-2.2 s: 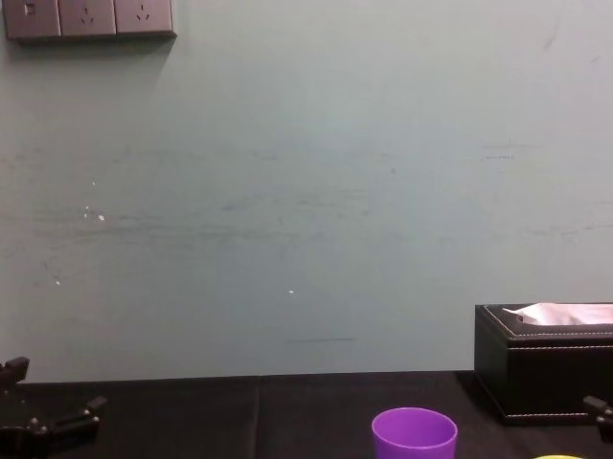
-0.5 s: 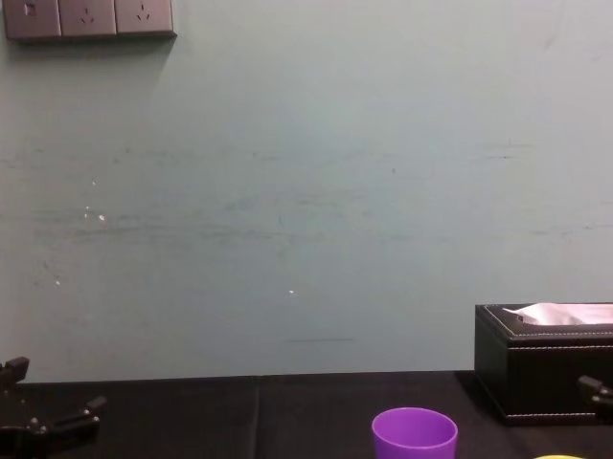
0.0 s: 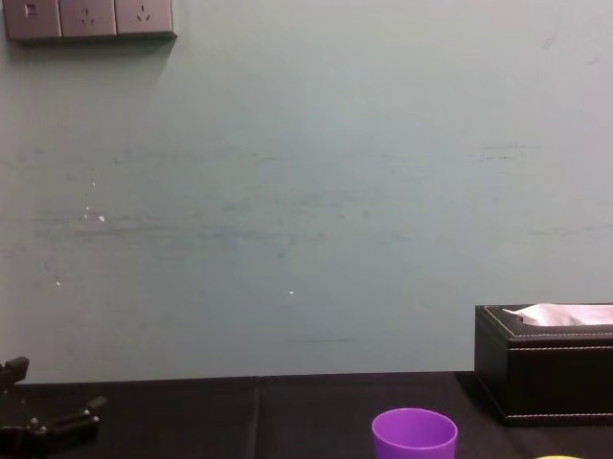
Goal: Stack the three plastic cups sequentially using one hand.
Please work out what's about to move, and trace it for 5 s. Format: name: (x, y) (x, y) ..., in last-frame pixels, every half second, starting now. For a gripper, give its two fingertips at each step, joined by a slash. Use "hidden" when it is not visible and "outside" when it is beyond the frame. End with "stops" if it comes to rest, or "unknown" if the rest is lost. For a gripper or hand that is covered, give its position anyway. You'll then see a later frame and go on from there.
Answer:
yellow-green plastic cup: (557, 457) (557, 457) (557, 457) (557, 457) (557, 457) (557, 457) (557, 457) (556, 457) (555, 457) (558, 457) (551, 433)

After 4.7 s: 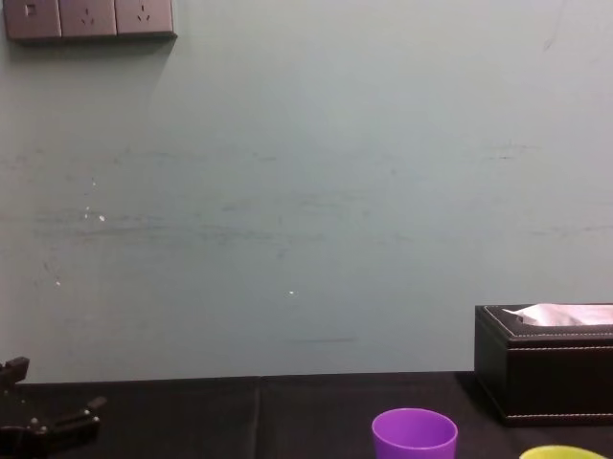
yellow-green plastic cup: (561, 457) (544, 416) (484, 336) (445, 337) (428, 351) (419, 368) (414, 379) (415, 388) (414, 440) (414, 453) (414, 453)
right gripper: outside (494, 430)/(557, 410) (438, 342)/(496, 327) (401, 343)/(455, 329) (385, 354)/(439, 341) (375, 371)/(429, 357) (371, 383)/(425, 370) (372, 393)/(426, 379) (369, 397)/(430, 377) (367, 397)/(433, 375) (381, 391)/(449, 363)

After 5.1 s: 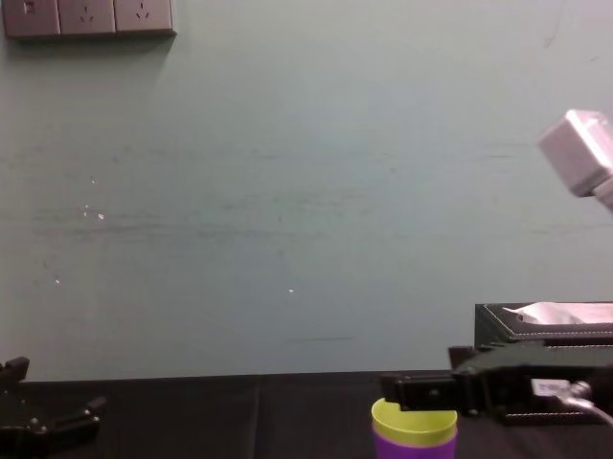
right gripper: (384, 389)/(453, 360) (541, 446)/(586, 430) outside outside outside outside outside outside outside outside outside

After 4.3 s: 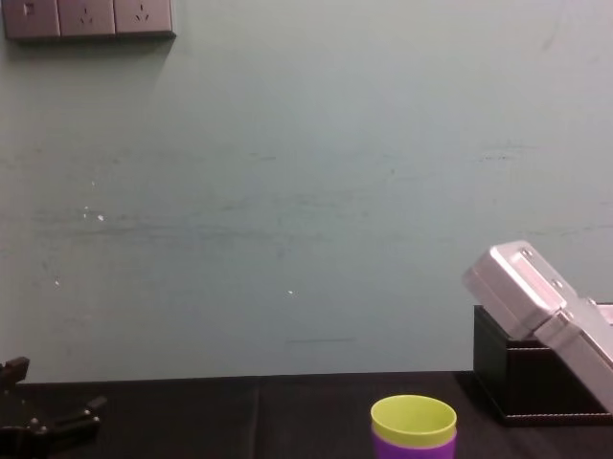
blue plastic cup: hidden hidden hidden (397, 445) (398, 379) (402, 330) (414, 344) (415, 355) (415, 367) (413, 380) (414, 389)
right gripper: outside outside outside outside outside (357, 334)/(412, 316) (370, 347)/(424, 332) (371, 359)/(425, 344) (372, 371)/(426, 356) (370, 385)/(423, 369) (370, 386)/(424, 368)

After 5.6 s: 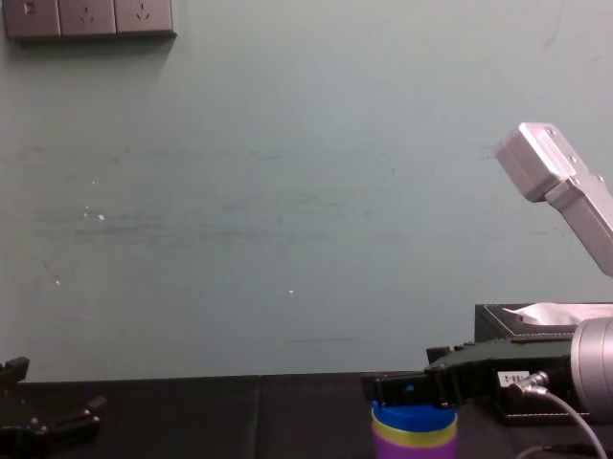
right gripper: (365, 389)/(430, 360) (417, 355)/(492, 334) (472, 338)/(557, 327) (504, 389)/(590, 383) (507, 408)/(593, 403) stops

